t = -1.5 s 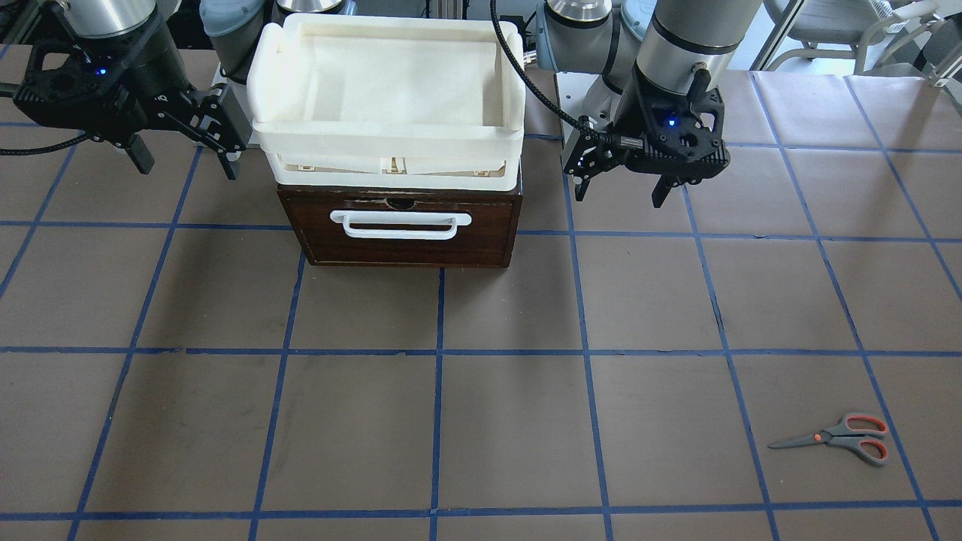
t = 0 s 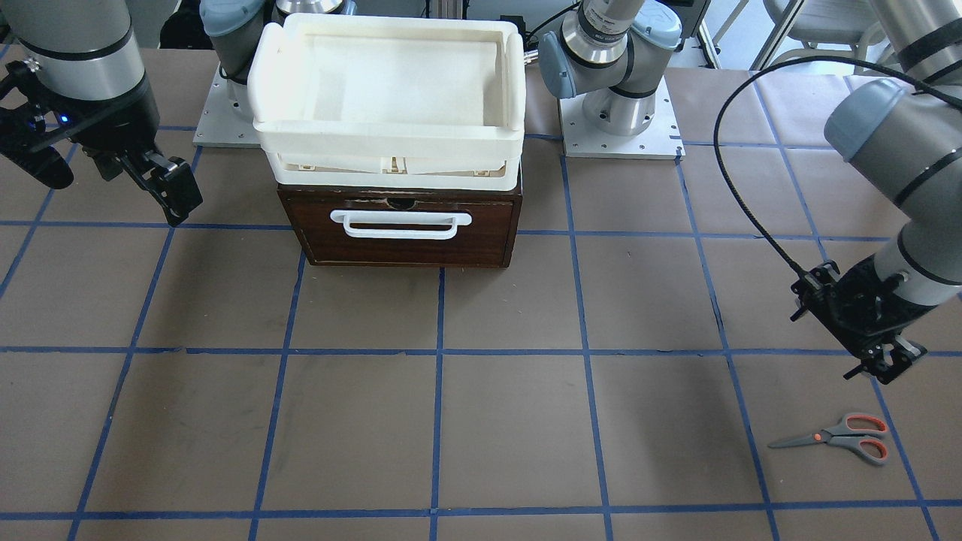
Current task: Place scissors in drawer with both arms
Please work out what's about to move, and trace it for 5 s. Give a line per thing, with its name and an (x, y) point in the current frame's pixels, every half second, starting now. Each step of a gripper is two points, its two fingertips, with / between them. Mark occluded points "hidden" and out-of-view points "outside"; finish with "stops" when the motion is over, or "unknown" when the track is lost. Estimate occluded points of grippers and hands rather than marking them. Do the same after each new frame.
robot's left gripper: (841, 371)/(792, 319) (855, 421)/(829, 363) (851, 447)/(829, 391) (837, 458)/(821, 402) (838, 463)/(821, 408) (844, 465)/(825, 410) (838, 458)/(824, 418) (834, 448)/(827, 428) (830, 440)/(828, 434) (836, 448)/(824, 417) (841, 457)/(822, 402)
robot's right gripper: (177, 216)/(115, 174) (212, 249)/(186, 194) (285, 271)/(272, 213) (335, 278)/(331, 219) (365, 283)/(367, 225) (381, 285)/(387, 228) (390, 284)/(397, 227) (387, 272)/(395, 216) (388, 275)/(396, 219) stops

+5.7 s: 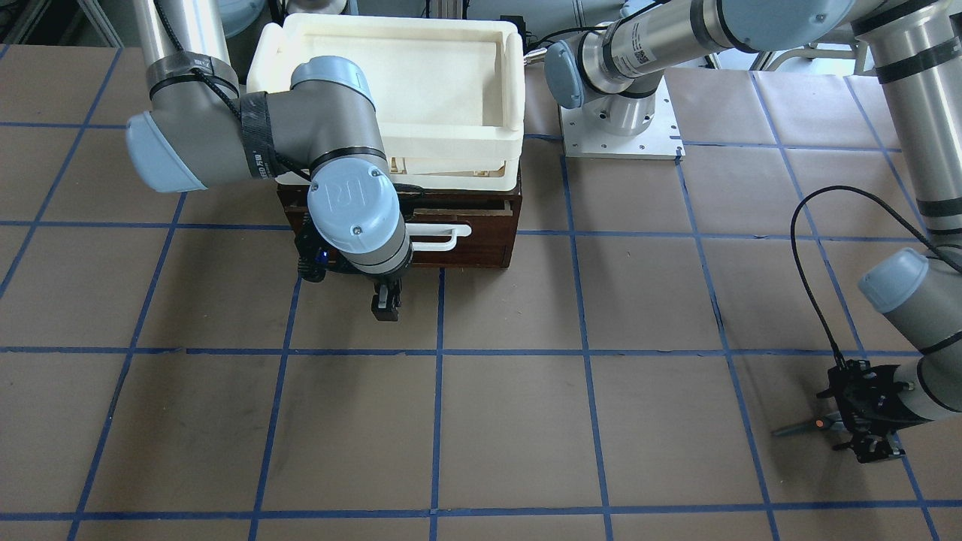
scissors with orange-grey handles: (840, 425) (840, 425) (840, 424) (837, 415) (832, 399) (797, 372) (757, 344) (669, 289) (634, 273) (621, 268) (614, 267)
wooden drawer with white handle: (400, 219) (400, 226) (401, 233) (401, 239) (400, 244) (398, 250) (395, 256) (394, 263) stops
robot's left gripper: (837, 449)/(819, 396) (831, 440)/(819, 406) (828, 433)/(821, 414) (830, 430)/(824, 412) (825, 412)/(820, 394) (807, 391)/(802, 371) (731, 342)/(728, 322) (656, 298)/(652, 278) (615, 280)/(611, 260) (609, 277)/(605, 257) (600, 275)/(597, 255)
robot's right gripper: (391, 294)/(396, 239) (394, 314)/(397, 256) (398, 332)/(401, 273) (398, 342)/(400, 283) (398, 351)/(399, 292) (396, 363)/(396, 303) (391, 373)/(391, 312) (388, 381)/(387, 320) (384, 389)/(382, 327) (384, 398)/(382, 335) (382, 404)/(379, 340)

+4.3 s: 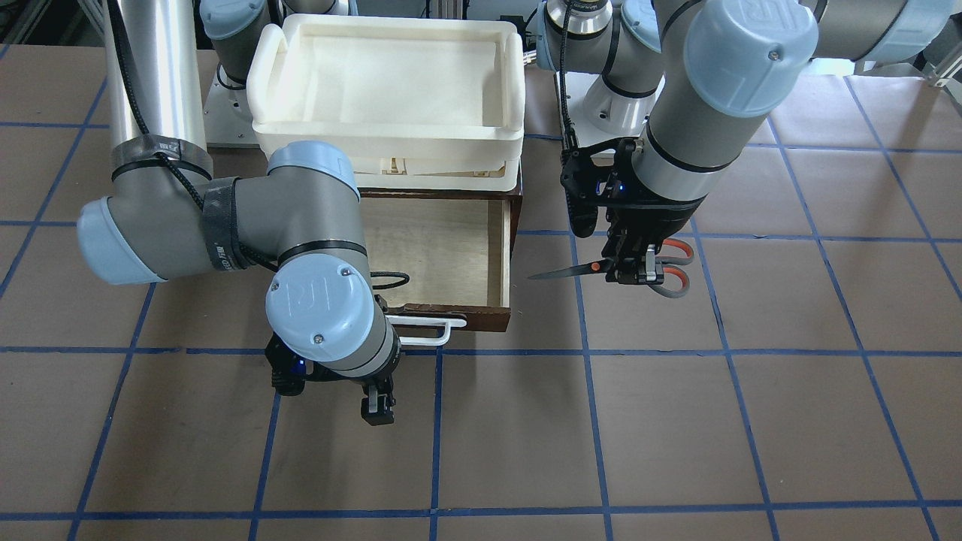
scissors with orange-grey handles: (624, 269) (617, 268) (610, 266) (603, 265) (603, 264) (603, 264) (596, 264) (581, 262) (559, 259) (516, 256) (474, 253)
robot's left gripper: (610, 278)/(606, 257) (606, 276)/(602, 256) (596, 273)/(593, 253) (593, 273)/(590, 253) (592, 273)/(589, 253) (592, 272)/(589, 252) (591, 272)/(587, 252) (568, 268)/(566, 248) (557, 268)/(555, 248) (524, 261)/(522, 242) (464, 260)/(464, 242)
robot's right gripper: (385, 394)/(382, 332) (383, 403)/(380, 340) (379, 398)/(376, 334) (362, 375)/(354, 309) (287, 338)/(255, 277) (210, 284)/(158, 232) (206, 254)/(139, 214) (216, 250)/(136, 228) stops

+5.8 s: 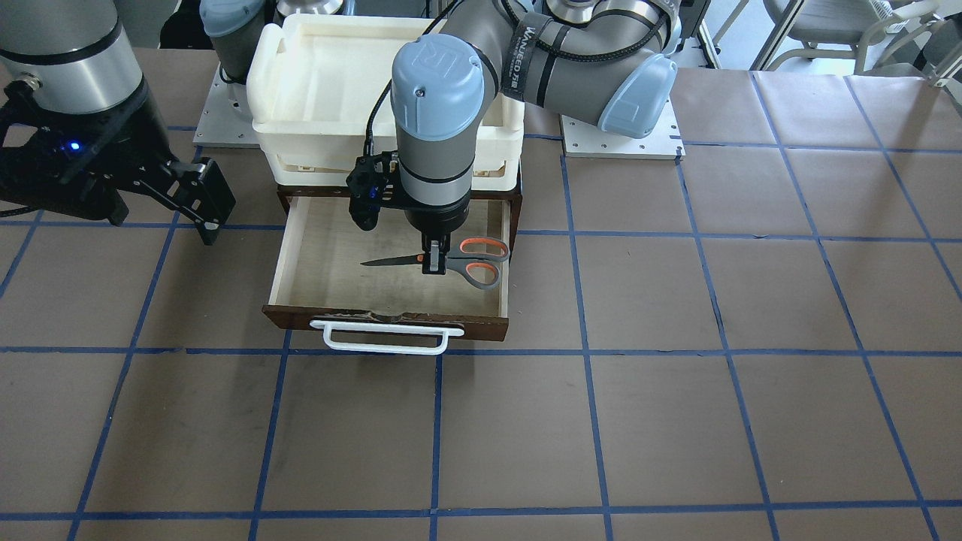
scissors with orange-grey handles: (446, 261) (437, 264) (433, 268) (430, 272) stops
robot's left gripper: (434, 269)/(435, 251) (425, 268)/(426, 251) (417, 273)/(418, 257) (416, 275)/(417, 258) (417, 283)/(419, 238) (442, 279)/(435, 226) (571, 263)/(532, 211) (630, 243)/(559, 217) (671, 237)/(596, 229) (662, 235)/(588, 228) (663, 233)/(591, 223)
robot's right gripper: (211, 235)/(127, 217) (207, 233)/(121, 219) (206, 234)/(119, 221) (208, 231)/(121, 219) (220, 217)/(132, 213) (238, 202)/(152, 201) (244, 195)/(160, 195) (246, 190)/(163, 187) stops

